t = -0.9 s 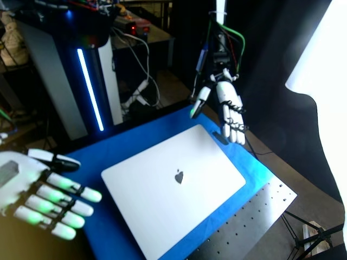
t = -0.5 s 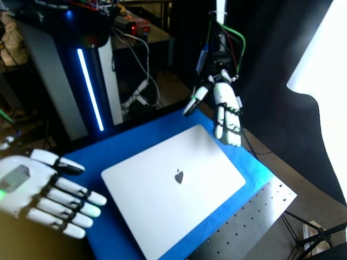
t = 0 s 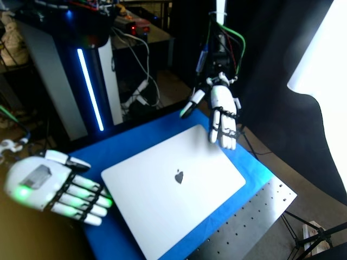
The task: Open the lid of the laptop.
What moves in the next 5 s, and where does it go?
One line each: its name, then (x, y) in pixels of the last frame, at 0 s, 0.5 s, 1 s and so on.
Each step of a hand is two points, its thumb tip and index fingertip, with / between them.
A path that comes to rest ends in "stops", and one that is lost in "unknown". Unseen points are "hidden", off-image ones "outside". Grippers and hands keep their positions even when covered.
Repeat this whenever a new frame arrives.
silver laptop: (173, 187) (173, 187) (173, 187) (174, 188) (176, 190) (178, 191) (182, 194) (189, 198) (196, 208) (204, 213) (207, 213)
left robot hand: (90, 167)/(112, 194) (96, 162)/(117, 184) (103, 158)/(121, 177) (107, 157)/(125, 174) (108, 157)/(128, 175) (110, 158)/(131, 176) (111, 158)/(134, 177) (110, 158)/(138, 178) (107, 160)/(135, 181) stops
right robot hand: (181, 117)/(213, 142) (178, 120)/(208, 146) (179, 121)/(208, 148) (180, 125)/(208, 153) (182, 130)/(207, 162) (184, 135)/(206, 170) (194, 136)/(227, 174) (216, 144)/(287, 197) (243, 191)/(332, 223) (266, 206)/(346, 222) (276, 206)/(346, 217)

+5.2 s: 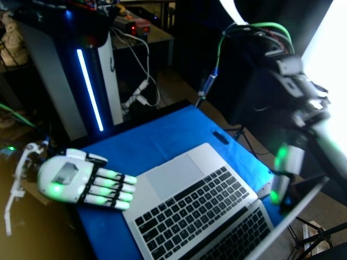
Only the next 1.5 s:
left robot hand: (107, 161)/(136, 180) (93, 149)/(105, 169) (79, 138)/(74, 157) (65, 126)/(43, 145)
right robot hand: (277, 206)/(346, 217) (249, 169)/(311, 175) (222, 133)/(275, 134) (194, 96)/(240, 93)

